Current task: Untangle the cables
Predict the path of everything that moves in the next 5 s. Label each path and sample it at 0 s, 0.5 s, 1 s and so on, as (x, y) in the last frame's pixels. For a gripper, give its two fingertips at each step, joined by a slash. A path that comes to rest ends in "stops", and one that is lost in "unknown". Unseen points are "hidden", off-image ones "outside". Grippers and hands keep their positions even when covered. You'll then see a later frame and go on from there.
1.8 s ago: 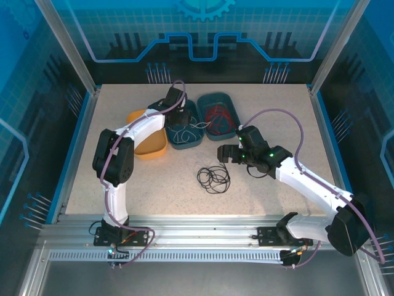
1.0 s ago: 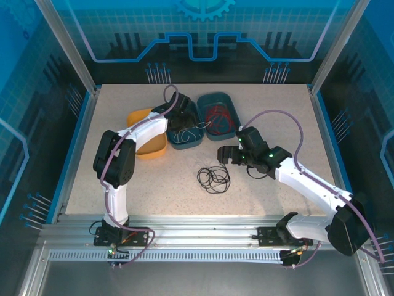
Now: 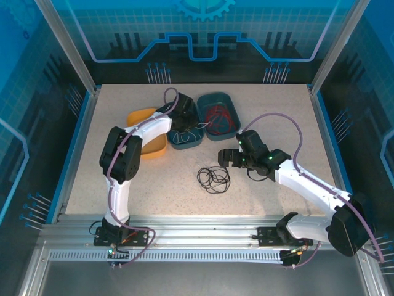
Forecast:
white cable: (207, 165) (207, 165) (207, 165) (207, 165) (207, 165) (207, 165) (207, 165) (208, 164) (207, 162) (199, 155) (191, 149)
robot's left gripper: (190, 127)/(193, 125) (185, 122)/(185, 122) (181, 123)/(186, 121) (176, 126)/(191, 122) (182, 164)/(199, 162) (189, 166)/(198, 162) (195, 166)/(201, 164) (201, 161)/(201, 161) (202, 152)/(202, 152) (197, 150)/(197, 150) (185, 136)/(185, 136)
robot's right gripper: (223, 157)/(244, 157) (223, 157)/(244, 157) (223, 157)/(244, 157) (225, 159)/(245, 160) (230, 162)/(250, 163) (230, 163)/(251, 164) (230, 163)/(252, 164) (229, 163)/(250, 165) (223, 165)/(244, 167) (208, 165)/(229, 164) (210, 173)/(231, 173)

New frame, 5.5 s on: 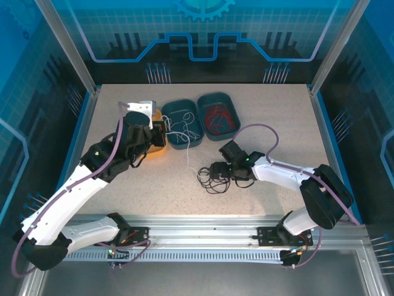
white cable: (183, 143) (181, 131) (178, 118) (178, 117) (180, 121) (180, 123) stops
robot's left gripper: (162, 123)/(162, 123) (138, 106)/(138, 106) (156, 90)/(156, 90) (169, 87)/(169, 87) (172, 99)/(172, 99) (175, 100)/(175, 100) (174, 107)/(179, 107) (165, 114)/(184, 111) (162, 132)/(183, 128) (165, 167)/(184, 162) (168, 171)/(185, 163)
robot's right gripper: (215, 173)/(236, 174) (217, 173)/(237, 174) (216, 167)/(237, 169) (217, 167)/(238, 168) (218, 165)/(239, 167) (220, 165)/(241, 166) (221, 165)/(242, 167) (221, 162)/(242, 163) (213, 170)/(229, 167) (214, 177)/(224, 175) (213, 176)/(221, 174)

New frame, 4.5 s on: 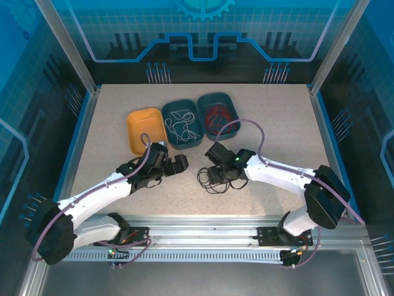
black cable: (214, 178) (214, 178) (214, 178) (214, 178) (214, 178) (214, 175) (213, 163) (212, 154) (211, 145) (195, 137) (157, 129)
robot's left gripper: (165, 167)/(184, 162) (167, 171)/(185, 163) (168, 169)/(185, 161) (173, 170)/(190, 164) (180, 172)/(197, 166) (188, 168)/(200, 165) (190, 166)/(201, 164) (191, 167)/(201, 165) (181, 163)/(198, 159) (152, 164)/(172, 155) (137, 171)/(156, 160)
robot's right gripper: (214, 177)/(224, 175) (213, 176)/(221, 174) (212, 168)/(215, 167) (209, 164)/(214, 163) (217, 177)/(224, 175) (219, 173)/(219, 173) (219, 158)/(219, 158) (225, 150)/(225, 150) (226, 140)/(226, 140) (200, 130)/(200, 130) (158, 122)/(158, 122)

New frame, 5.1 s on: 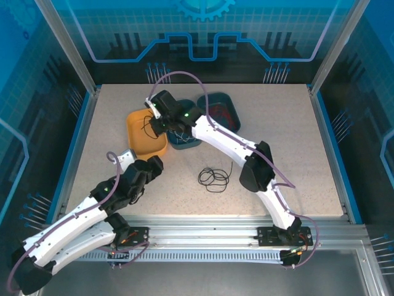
black cable: (150, 127) (149, 134) (149, 141) stops
black cable: (213, 180) (213, 180) (213, 180) (213, 180) (213, 180) (213, 180) (213, 178) (213, 173) (214, 167) (215, 165) (217, 162)
black cable: (217, 175) (217, 175) (217, 175) (217, 175) (217, 176) (217, 176) (217, 173) (216, 167) (216, 161) (216, 158) (217, 154)
robot's left gripper: (137, 172)/(156, 160) (137, 172)/(156, 160) (137, 170)/(157, 159) (158, 163)/(179, 160) (181, 161)/(200, 163) (185, 162)/(204, 164) (186, 162)/(204, 163) (188, 164)/(202, 166) (192, 167)/(203, 169) (196, 168)/(205, 169) (199, 170)/(203, 170)
robot's right gripper: (155, 123)/(155, 123) (149, 135)/(152, 134) (153, 135)/(158, 132) (187, 134)/(198, 129) (231, 163)/(242, 162) (233, 167)/(240, 168) (230, 166)/(230, 166) (225, 144)/(225, 144) (224, 138)/(224, 138) (225, 135)/(225, 135) (228, 129)/(228, 129)

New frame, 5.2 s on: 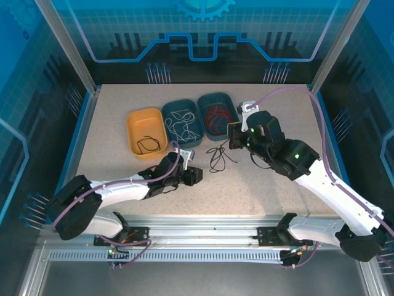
black cable: (218, 160) (219, 162) (219, 162) (217, 159) (215, 161) (212, 165) (202, 165) (181, 159) (161, 153) (166, 156) (161, 142)
black cable: (218, 152) (218, 153) (217, 152) (216, 150) (220, 150) (226, 150) (236, 152) (249, 156) (263, 161) (259, 164) (251, 169)
robot's left gripper: (197, 171)/(202, 173) (203, 169)/(210, 178) (210, 174)/(216, 185) (215, 163)/(219, 167) (206, 170)/(207, 171) (189, 167)/(189, 167) (164, 164)/(164, 164) (150, 158)/(150, 158) (142, 148)/(142, 148) (150, 140)/(150, 140) (144, 120)/(144, 120)
robot's right gripper: (231, 126)/(231, 126) (231, 125)/(231, 125) (229, 123)/(229, 123) (228, 123)/(228, 123) (251, 115)/(251, 115) (275, 122)/(275, 122) (297, 128)/(297, 128) (310, 135)/(310, 135) (313, 138)/(313, 138) (306, 138)/(306, 138) (290, 142)/(290, 142)

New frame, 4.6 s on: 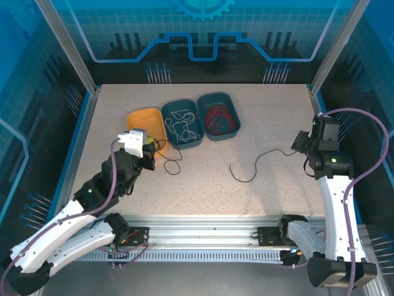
black cable: (168, 157) (160, 139) (152, 122) (146, 123) (150, 125) (150, 128) (150, 132) hidden hidden (148, 135) (148, 135)
black cable: (257, 164) (250, 170) (243, 177) (243, 177) (243, 177) (243, 177) (243, 177) (241, 176) (236, 172) (230, 166) (227, 164)
robot's left gripper: (151, 139)/(152, 139) (142, 117)/(142, 117) (130, 106)/(131, 106) (127, 104)/(128, 104) (134, 108)/(134, 108) (135, 113)/(136, 113) (139, 121)/(142, 120) (139, 122)/(149, 120) (184, 138)/(193, 141) (208, 145)/(214, 152) (207, 141)/(215, 149)
robot's right gripper: (305, 139)/(305, 139) (288, 142)/(288, 142) (283, 144)/(283, 144) (282, 144)/(282, 144) (281, 144)/(281, 144) (281, 144)/(281, 144) (281, 144)/(281, 144) (279, 144)/(279, 144) (268, 135)/(268, 135) (255, 127)/(255, 127) (253, 126)/(253, 126)

